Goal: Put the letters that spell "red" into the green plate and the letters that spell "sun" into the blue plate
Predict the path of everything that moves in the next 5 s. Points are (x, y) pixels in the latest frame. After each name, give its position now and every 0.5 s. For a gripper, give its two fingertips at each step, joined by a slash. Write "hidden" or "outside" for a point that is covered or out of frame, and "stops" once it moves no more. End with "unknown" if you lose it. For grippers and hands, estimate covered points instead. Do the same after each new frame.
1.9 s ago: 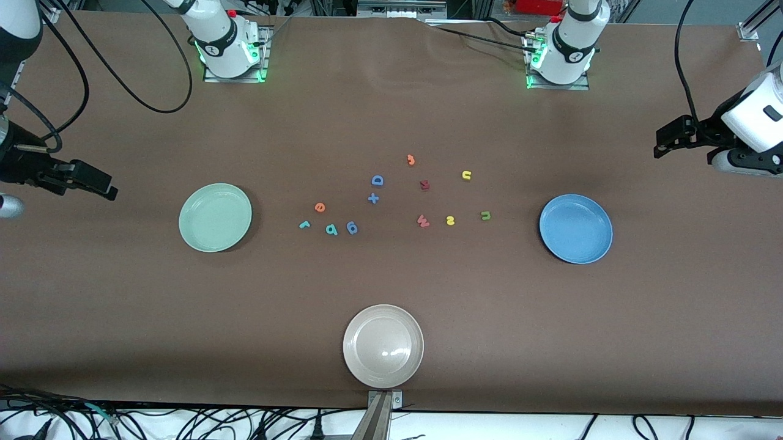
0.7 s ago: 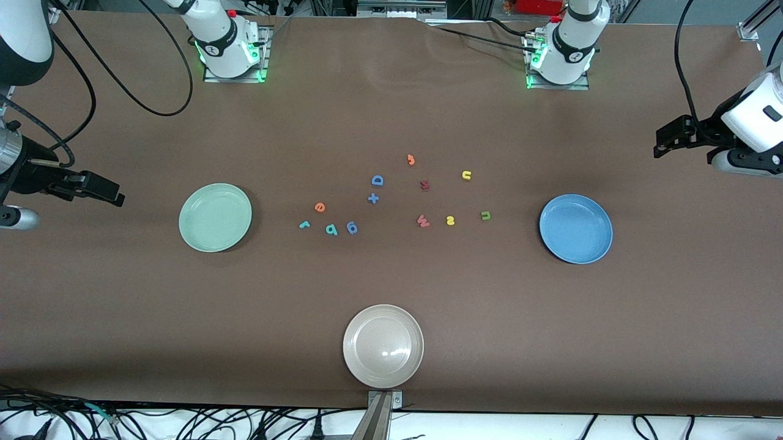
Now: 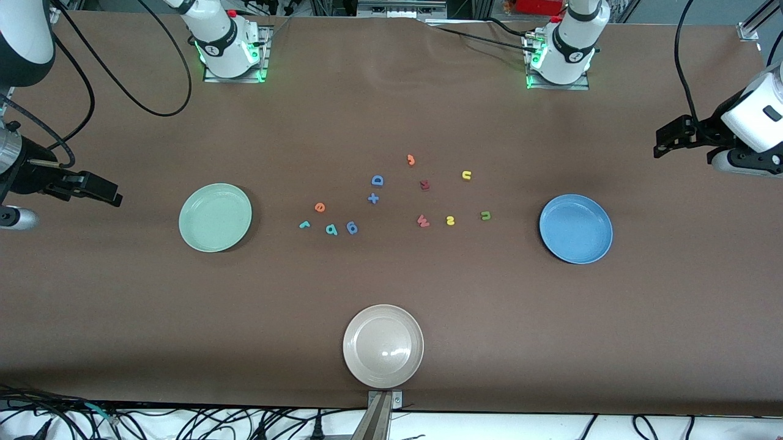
robot's left gripper: (656, 153)/(705, 158) (656, 153)/(705, 158) (656, 153)/(705, 158) (656, 153)/(705, 158) (656, 153)/(705, 158) (656, 153)/(705, 158) (656, 152)/(705, 158) (656, 152)/(705, 158) (655, 153)/(704, 159) (614, 175)/(657, 183) (541, 210)/(579, 217)

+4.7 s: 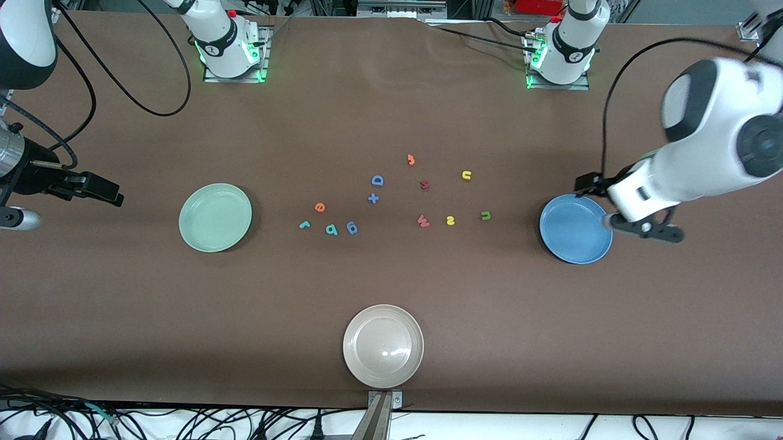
robot's left gripper: (579, 192)/(619, 202) (515, 213)/(552, 217) (482, 213)/(515, 215) (470, 214)/(500, 214) (470, 214)/(499, 215) (472, 214)/(496, 215) (478, 216)/(487, 216) (488, 216)/(497, 216) (540, 229)/(550, 231) (577, 229)/(588, 231) (566, 227)/(594, 231)
robot's right gripper: (75, 197)/(120, 202) (81, 197)/(125, 202) (82, 197)/(127, 202) (85, 197)/(129, 202) (120, 198)/(162, 207) (200, 208)/(237, 224) (255, 218)/(287, 235) (275, 215)/(302, 234) (293, 216)/(316, 236) stops

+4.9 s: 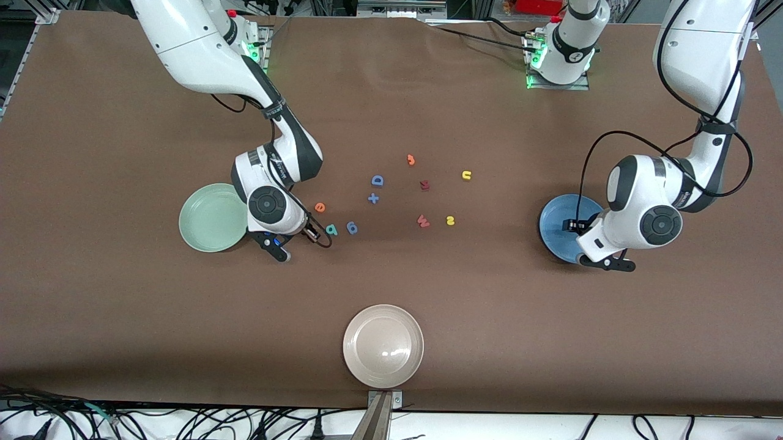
robot's left gripper: (568, 227)/(593, 230) (516, 218)/(549, 219) (464, 189)/(496, 190) (448, 160)/(478, 164) (446, 167)/(474, 171) (447, 167)/(474, 172) (448, 169)/(473, 173) (455, 172)/(467, 174) (459, 174)/(468, 175) (476, 178)/(485, 179) (529, 205)/(539, 207)
robot's right gripper: (296, 218)/(312, 232) (303, 225)/(308, 229) (303, 225)/(307, 228) (280, 220)/(284, 223) (217, 215)/(222, 218) (206, 216)/(210, 217) (212, 212)/(217, 213) (206, 210)/(223, 216) (200, 213)/(226, 223) (235, 211)/(262, 225) (274, 204)/(301, 221)

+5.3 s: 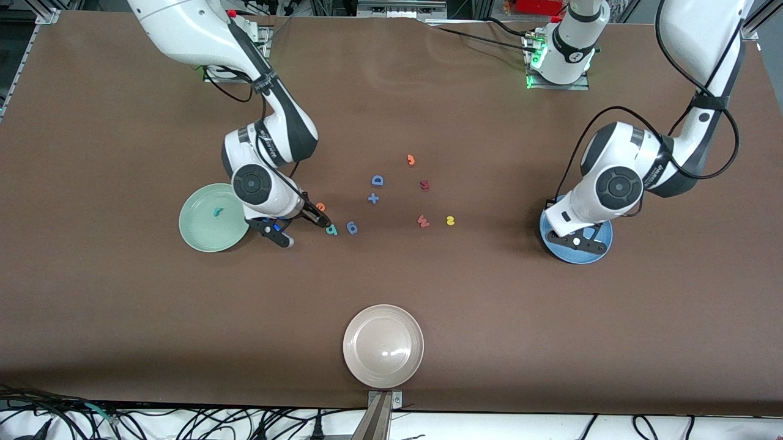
robot's left gripper: (559, 215)/(569, 218) (556, 220)/(567, 223) (546, 218)/(578, 225) (524, 225)/(556, 236) (468, 222)/(502, 229) (437, 217)/(469, 219) (435, 222)/(460, 223) (439, 222)/(462, 223) (439, 221)/(461, 222) (441, 220)/(458, 220) (446, 220)/(454, 220)
robot's right gripper: (294, 201)/(320, 219) (304, 199)/(329, 215) (305, 197)/(328, 213) (313, 203)/(325, 211) (314, 204)/(323, 210) (295, 202)/(304, 208) (240, 200)/(250, 205) (219, 206)/(229, 209) (225, 208)/(234, 212) (229, 208)/(239, 212) (220, 205)/(244, 215)

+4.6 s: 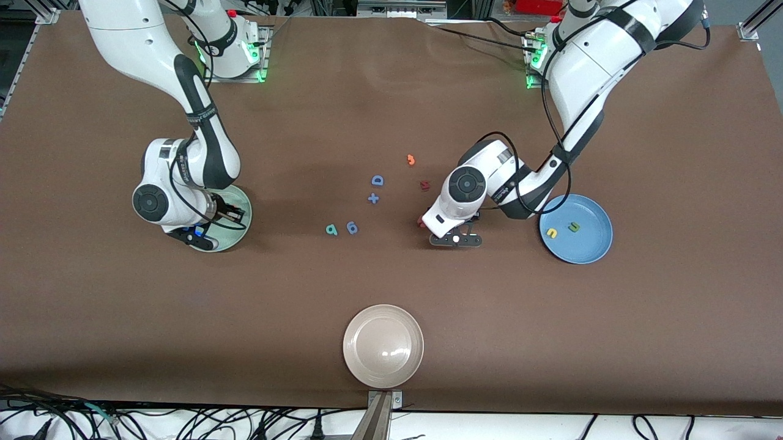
robot's left gripper: (445, 219)/(455, 220) (451, 221)/(458, 222) (498, 233)/(507, 233) (546, 220)/(554, 221) (570, 212)/(578, 214) (555, 212)/(573, 217) (555, 215)/(590, 223) (602, 205)/(648, 210) (631, 194)/(682, 197) (643, 195)/(690, 197) (622, 152)/(671, 155)
robot's right gripper: (228, 207)/(239, 212) (218, 204)/(246, 215) (220, 205)/(250, 218) (269, 206)/(296, 223) (304, 216)/(335, 224) (302, 229)/(335, 226) (311, 233)/(344, 227) (318, 232)/(340, 228) (322, 232)/(342, 228) stops

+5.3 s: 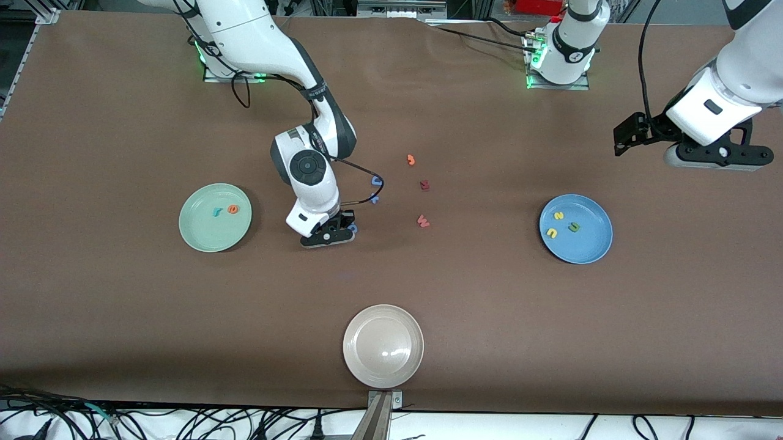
robot's right gripper: (328, 232)/(338, 231) (325, 230)/(335, 228) (271, 216)/(283, 216) (193, 206)/(204, 205) (190, 206)/(200, 206) (200, 205)/(209, 205) (192, 206)/(215, 206) (175, 202)/(201, 201) (145, 194)/(174, 192) (122, 186)/(159, 188) (112, 192)/(151, 195)

